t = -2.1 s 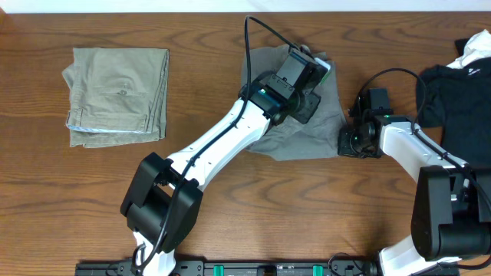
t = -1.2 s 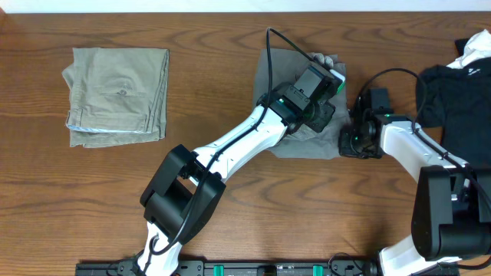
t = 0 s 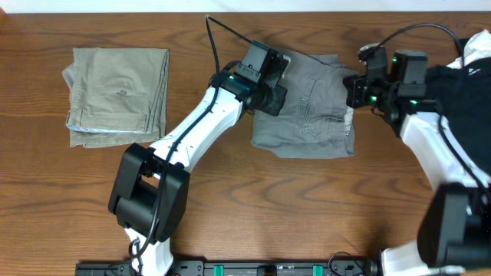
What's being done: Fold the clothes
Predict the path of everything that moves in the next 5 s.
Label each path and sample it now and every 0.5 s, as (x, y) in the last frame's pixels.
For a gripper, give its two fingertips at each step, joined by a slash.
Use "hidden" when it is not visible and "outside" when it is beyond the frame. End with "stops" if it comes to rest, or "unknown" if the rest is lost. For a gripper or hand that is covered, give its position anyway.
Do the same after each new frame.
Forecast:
robot's left gripper: (278, 97)/(278, 98) (271, 126)/(272, 126) (272, 126)/(272, 126) (293, 68)/(294, 69) (295, 81)/(296, 82) (288, 78)/(290, 79) (275, 80)/(278, 81) (286, 133)/(288, 134) (250, 134)/(252, 135) (202, 100)/(203, 100) (259, 93)/(259, 93)
robot's right gripper: (344, 80)/(344, 80) (346, 84)/(346, 84) (343, 71)/(343, 71) (333, 107)/(333, 107) (327, 148)/(327, 148) (327, 150)/(327, 150) (358, 101)/(377, 104) (360, 99)/(392, 106) stops

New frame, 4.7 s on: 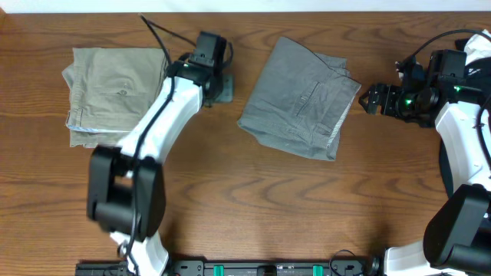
grey shorts: (301, 100) (303, 100) (288, 98) (255, 94) (243, 95) (243, 95) (243, 95) (243, 95) (245, 96) (249, 100) (249, 100)
robot's left gripper: (220, 90)/(220, 90) (273, 113)/(274, 113) (266, 126)/(267, 126) (197, 92)/(202, 93) (202, 90)/(217, 89) (209, 126)/(222, 123) (215, 112)/(221, 111) (242, 87)/(255, 86) (283, 116)/(288, 116) (296, 104)/(299, 104) (295, 65)/(306, 68)

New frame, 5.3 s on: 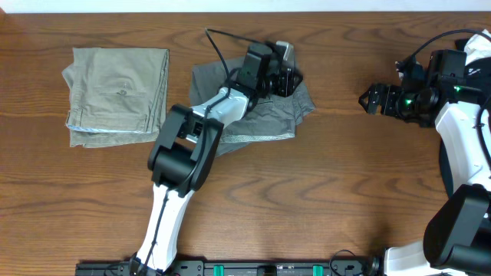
robot's left gripper: (292, 74)/(302, 77) (295, 71)/(302, 73) (236, 87)/(241, 86) (229, 129)/(232, 128) (223, 139)/(223, 139) (210, 130)/(215, 128) (196, 130)/(209, 126) (193, 128)/(219, 120) (201, 138)/(230, 130) (201, 139)/(231, 131) (207, 136)/(230, 128)

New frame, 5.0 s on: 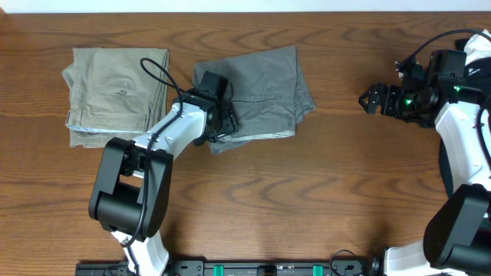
grey shorts: (252, 97) (252, 97) (253, 96) (254, 95) (254, 95) (254, 95) (254, 95) (256, 93) (255, 85) (232, 64) (195, 59)
robot's left gripper: (207, 136)/(230, 128) (216, 133)/(226, 129) (221, 129)/(222, 129) (206, 131)/(232, 123) (208, 126)/(237, 115) (216, 135)/(244, 125) (225, 132)/(234, 129) (230, 130)/(231, 130) (223, 107)/(224, 107) (194, 66)/(195, 66) (150, 61)/(151, 61)

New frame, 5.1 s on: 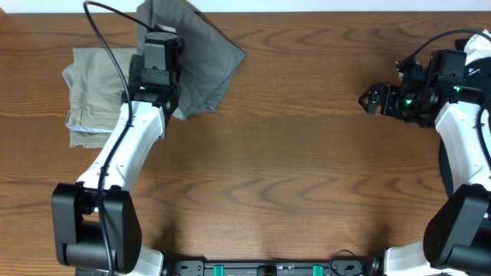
grey shorts: (186, 58) (153, 57) (136, 63) (126, 67) (115, 73) (107, 78) (106, 91) stops
robot's left gripper: (146, 60)/(147, 60) (115, 64)/(116, 64) (98, 71)/(99, 71) (85, 75)/(87, 74) (71, 81)/(72, 81) (61, 87)/(62, 87) (41, 105)/(78, 92) (80, 92)/(83, 91) (119, 110)/(119, 109) (114, 99)/(115, 99) (83, 88)/(114, 66)

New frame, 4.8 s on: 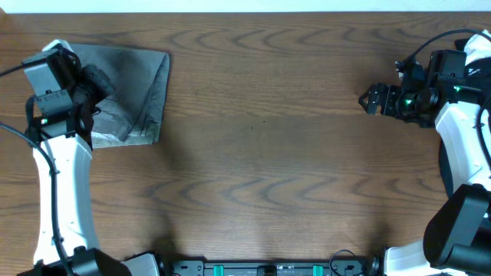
robot's left gripper: (92, 78)/(101, 72) (85, 91)/(116, 69) stops
robot's right gripper: (361, 99)/(392, 106) (361, 99)/(392, 106) (361, 99)/(392, 106) (354, 96)/(387, 101) (337, 91)/(376, 83) (351, 138)/(399, 117) (345, 156)/(389, 140) (343, 156)/(385, 145) (346, 157)/(387, 150) stops

